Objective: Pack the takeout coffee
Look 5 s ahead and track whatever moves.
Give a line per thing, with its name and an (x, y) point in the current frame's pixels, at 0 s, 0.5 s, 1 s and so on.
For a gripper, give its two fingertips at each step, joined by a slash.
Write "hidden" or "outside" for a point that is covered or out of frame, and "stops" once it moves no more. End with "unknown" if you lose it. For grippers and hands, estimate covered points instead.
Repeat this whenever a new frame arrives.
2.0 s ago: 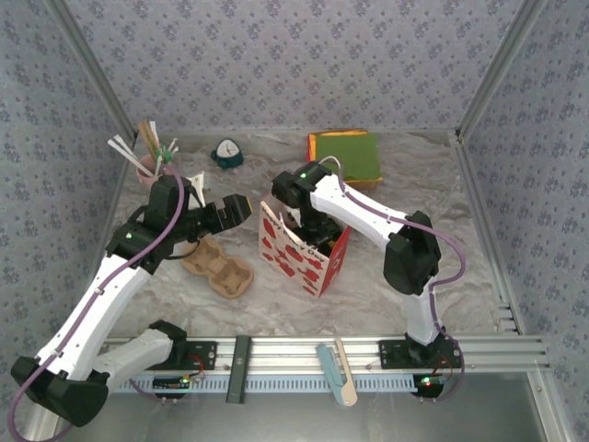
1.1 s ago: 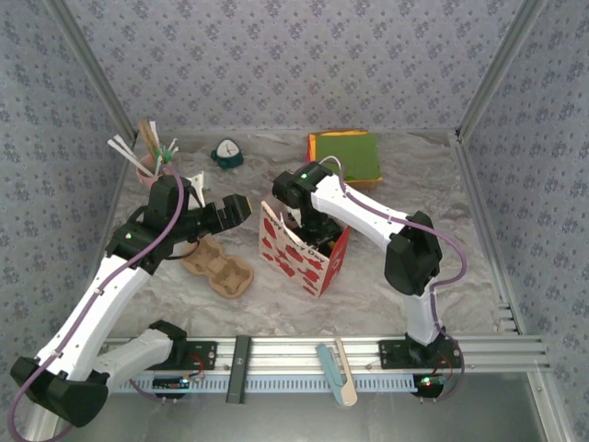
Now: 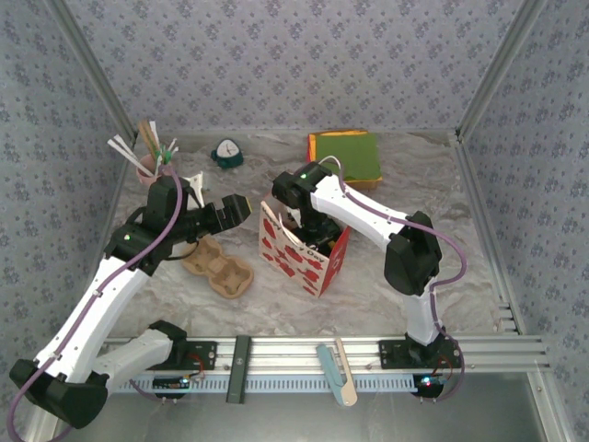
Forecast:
robot's left gripper: (220, 218)/(247, 207) (220, 218)/(247, 207) (220, 218)/(247, 207) (223, 219)/(250, 209) (223, 229)/(250, 219) stops

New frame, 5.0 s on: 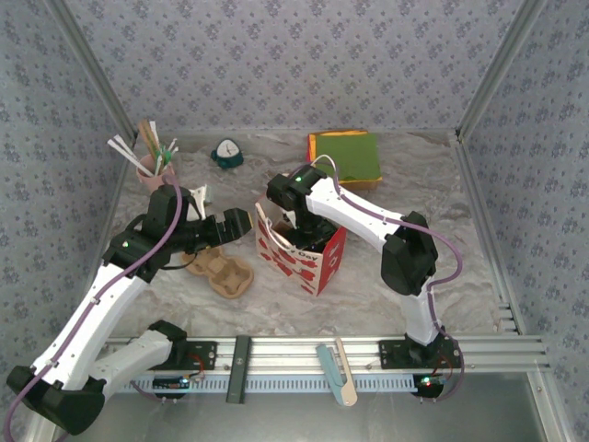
robot's left gripper: (223, 232)/(250, 222) (223, 232)/(250, 222) (223, 232)/(250, 222) (223, 232)/(250, 222) (223, 233)/(250, 223) (224, 233)/(250, 224) (224, 233)/(250, 224) (224, 233)/(250, 224) (221, 233)/(248, 223) (210, 235)/(239, 224) (203, 240)/(233, 228)

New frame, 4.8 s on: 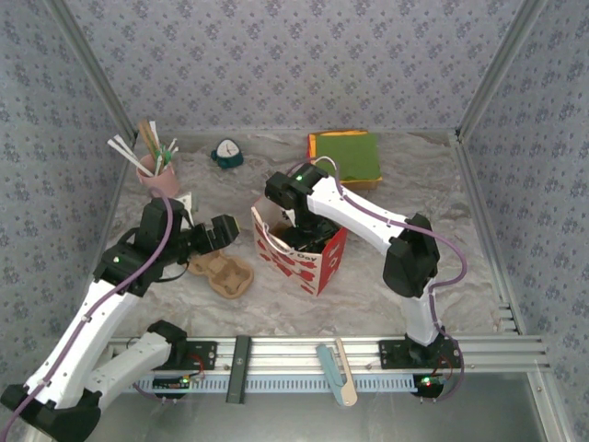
robot's right gripper: (300, 259)/(326, 245) (300, 259)/(327, 245) (301, 259)/(328, 244) (301, 259)/(328, 244) (302, 257)/(329, 243) (304, 256)/(327, 244) (305, 254)/(326, 244) (306, 253)/(324, 244) (307, 249)/(321, 241) (299, 232)/(313, 225) (300, 222)/(315, 215)

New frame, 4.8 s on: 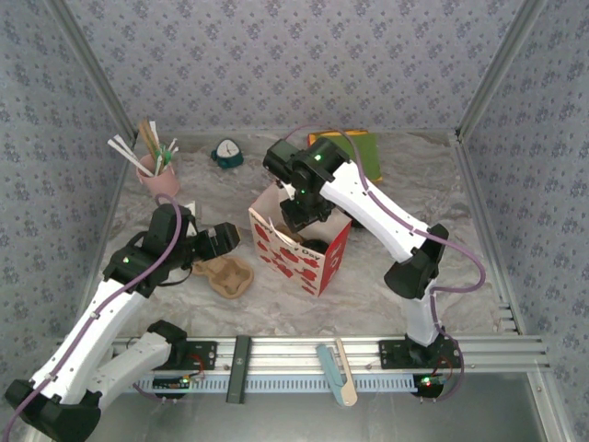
robot's left gripper: (205, 246)/(234, 235) (208, 234)/(237, 222) (215, 212)/(246, 202) (231, 188)/(263, 181) (225, 163)/(261, 158) (193, 152)/(229, 143) (152, 155)/(176, 147) (139, 136)/(157, 129) (151, 135)/(162, 131) stops
robot's right gripper: (298, 227)/(312, 220) (311, 212)/(326, 205) (345, 209)/(362, 202) (384, 207)/(419, 209) (388, 195)/(424, 206) (385, 183)/(419, 196) (376, 180)/(409, 192) (368, 178)/(401, 189) stops

